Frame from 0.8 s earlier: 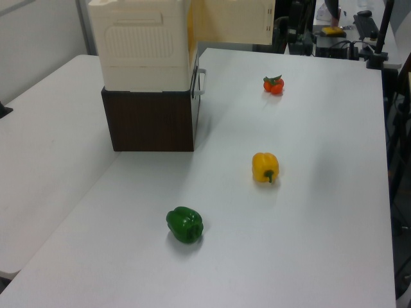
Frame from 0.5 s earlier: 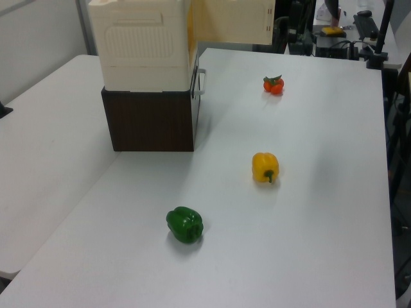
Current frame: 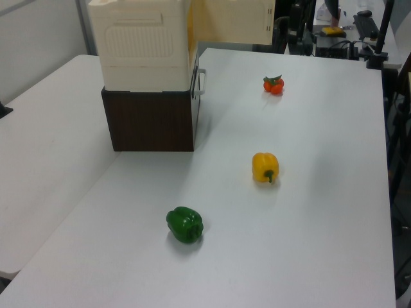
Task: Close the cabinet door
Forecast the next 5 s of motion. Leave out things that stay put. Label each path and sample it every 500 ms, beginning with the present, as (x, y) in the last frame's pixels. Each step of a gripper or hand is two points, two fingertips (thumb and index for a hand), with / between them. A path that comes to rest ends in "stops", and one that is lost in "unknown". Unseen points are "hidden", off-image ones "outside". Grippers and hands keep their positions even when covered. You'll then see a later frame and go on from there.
cream cabinet door: (235, 16) (235, 16) (235, 16) (235, 16) (235, 16) (235, 17) (232, 20) (224, 25) (216, 27) (207, 29) (200, 30)
gripper: (298, 37)/(292, 44) (294, 43)/(294, 43) (304, 15)/(304, 15) outside outside outside (256, 7)/(256, 6) (240, 16)/(240, 16) (223, 23)/(223, 23) (210, 19)/(210, 19) (201, 24)/(201, 23)

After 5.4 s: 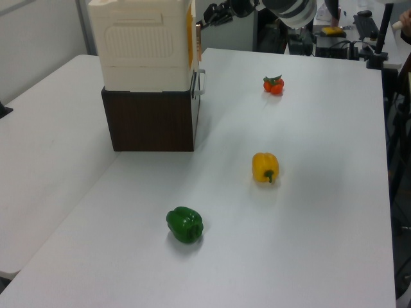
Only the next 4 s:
human hand: (402, 23)/(400, 17) (401, 22)/(400, 16) (404, 25)/(402, 18) (408, 29)/(406, 23) outside outside outside outside outside
gripper: (197, 28)/(197, 28) (193, 30)/(193, 30) (190, 32)/(190, 31) (198, 40)/(197, 40) (243, 49)/(233, 48) (293, 41)/(282, 39) (327, 16)/(310, 16) (312, 37)/(302, 48) (293, 45)/(284, 56)

